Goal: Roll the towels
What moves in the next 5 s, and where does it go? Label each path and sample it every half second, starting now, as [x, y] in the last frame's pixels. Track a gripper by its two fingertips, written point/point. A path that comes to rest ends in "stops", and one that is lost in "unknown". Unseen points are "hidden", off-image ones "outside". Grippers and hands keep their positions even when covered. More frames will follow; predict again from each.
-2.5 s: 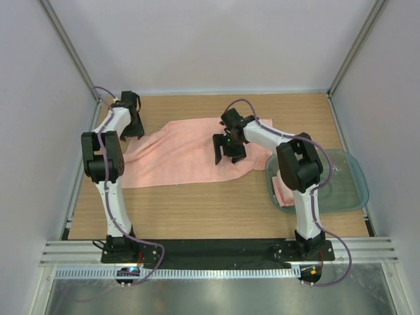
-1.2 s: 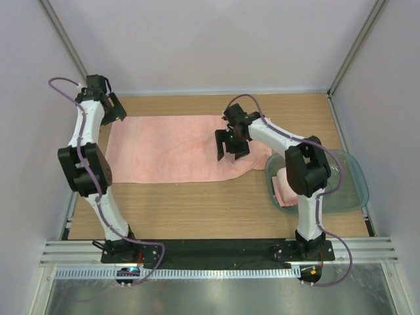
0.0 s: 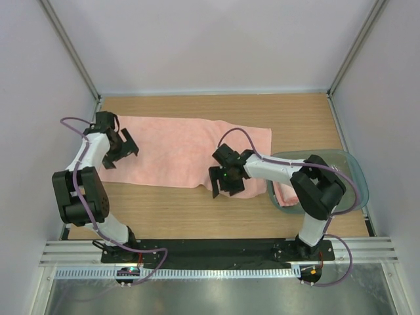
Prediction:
large pink towel: [188, 156] [187, 159] [187, 158] [181, 152] [180, 151] [183, 152] [185, 152] [181, 153] [175, 154] [171, 155] [170, 155]
robot's left gripper: [117, 166]/[136, 155] [112, 171]/[130, 159] [107, 180]/[123, 167] [94, 191]/[109, 175] [88, 176]/[104, 161] [118, 170]/[133, 157] [127, 150]/[142, 140] [112, 157]/[126, 145] [104, 160]/[118, 147] [77, 184]/[90, 165] [79, 204]/[86, 186]
robot's right gripper: [214, 196]/[230, 194] [227, 174]/[245, 174] [228, 158]/[245, 159] [219, 140]/[234, 142] [221, 144]/[236, 145] [232, 156]/[248, 157] [235, 156]/[251, 158] [236, 153]/[252, 155] [235, 153]/[252, 155] [222, 157]/[239, 157] [206, 181]/[223, 178]

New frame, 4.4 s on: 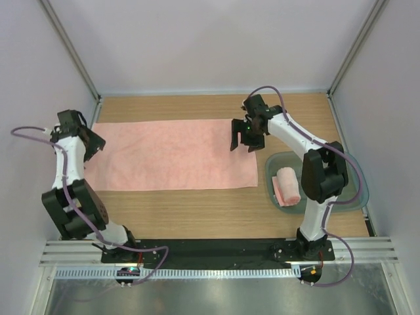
large pink towel: [171, 155] [170, 155] [170, 155] [170, 155] [170, 155] [171, 155] [172, 154] [174, 154] [180, 152] [187, 149] [186, 145]
translucent teal bin: [317, 181] [317, 181] [318, 181] [320, 182] [323, 182] [328, 184] [333, 186] stops
rolled pink towel: [286, 187] [286, 187] [287, 187] [288, 187] [290, 187] [295, 187] [301, 191] stops
robot's left gripper: [85, 167]/[100, 150] [79, 204]/[87, 185] [78, 201]/[84, 185] [86, 198]/[92, 184] [91, 187]/[91, 187] [94, 184]/[94, 184] [95, 180]/[95, 180] [96, 178]/[96, 178] [106, 166]/[106, 166] [108, 163]/[108, 163] [104, 152]/[104, 152]
robot's right gripper: [231, 150]/[248, 151] [206, 181]/[223, 178] [207, 182]/[223, 179] [211, 185]/[228, 183] [231, 171]/[248, 173] [245, 172]/[261, 178] [252, 180]/[267, 185] [251, 184]/[255, 185] [262, 176]/[263, 176] [270, 164]/[271, 164] [269, 138]/[269, 138]

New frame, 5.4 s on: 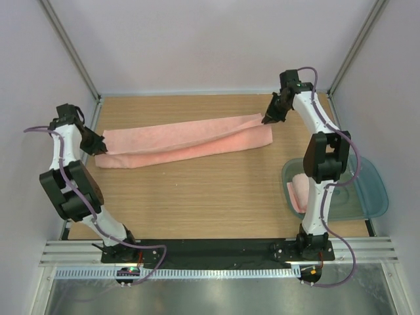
large pink towel: [185, 142] [184, 141] [183, 140] [183, 139] [182, 139] [182, 139] [192, 140] stops
robot's left gripper: [107, 151]/[107, 151] [108, 146]/[109, 146] [107, 140]/[108, 140] [108, 138]/[109, 136] [98, 135]/[108, 123] [116, 162]/[126, 152] [118, 173]/[128, 164] [119, 165]/[126, 158] [122, 157]/[125, 155] [121, 159]/[123, 157] [115, 161]/[117, 159]
robot's right gripper: [264, 122]/[264, 123] [261, 123]/[261, 124] [259, 115]/[259, 116] [252, 113]/[257, 117] [256, 100]/[267, 110] [248, 129]/[249, 130] [263, 143]/[264, 144] [235, 140]/[243, 143] [178, 145]/[178, 145] [164, 163]/[164, 163] [200, 157]/[200, 157]

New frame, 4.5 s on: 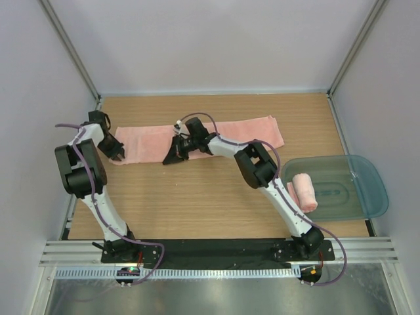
large pink towel: [196, 140] [195, 141] [192, 142] [190, 142] [190, 142] [190, 142] [191, 142] [213, 143] [211, 143] [195, 144] [182, 147]
robot's left gripper: [121, 160]/[123, 157] [115, 161]/[117, 159] [111, 162]/[112, 161] [106, 163]/[109, 160] [105, 159]/[110, 153] [106, 159]/[112, 153] [107, 159]/[113, 153] [125, 155]/[131, 150] [131, 164]/[140, 157] [125, 163]/[134, 156] [123, 163]/[133, 155]
robot's right gripper: [164, 163]/[164, 163] [200, 157]/[200, 157] [243, 148]/[243, 148] [261, 131]/[269, 136] [271, 143]/[280, 148] [270, 147]/[278, 152] [277, 146]/[278, 146] [299, 140]/[300, 141] [267, 118]/[267, 118] [204, 117]/[205, 117] [157, 132]/[157, 132]

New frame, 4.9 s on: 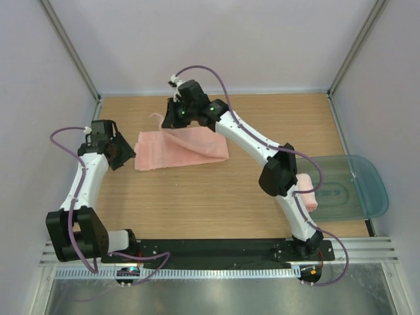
robot's left gripper: [124, 163]/[134, 156] [121, 164]/[131, 155] [135, 168]/[146, 161] [140, 156]/[150, 150] [149, 152]/[150, 152] [148, 142]/[149, 142] [143, 142]/[149, 139] [147, 142]/[153, 139] [152, 142]/[158, 141] [152, 139]/[152, 139] [150, 124]/[150, 124]
robot's right gripper: [163, 126]/[164, 126] [135, 154]/[152, 153] [198, 119]/[214, 123] [219, 154]/[230, 155] [226, 163]/[230, 164] [227, 166]/[242, 166] [231, 169]/[247, 169] stops

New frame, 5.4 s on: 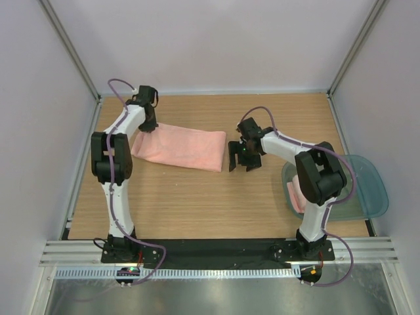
large pink towel: [180, 147] [180, 147] [181, 146] [189, 144] [195, 145] [197, 145] [198, 146] [191, 157] [182, 171] stops
robot's left gripper: [148, 131]/[150, 131] [139, 125]/[150, 121] [168, 160]/[176, 157] [158, 148]/[167, 145] [148, 148]/[156, 145] [144, 135]/[154, 131] [162, 143]/[170, 140] [155, 158]/[163, 155] [146, 155]/[156, 154] [206, 169]/[216, 172] [226, 195]/[235, 199]
robot's right gripper: [230, 170]/[246, 170] [198, 159]/[198, 159] [194, 173]/[194, 173] [205, 169]/[205, 169] [209, 171]/[210, 172] [210, 140]/[214, 143] [225, 141]/[227, 143] [221, 154]/[223, 155] [210, 159]/[218, 163] [248, 132]/[262, 137] [255, 144]/[271, 149]

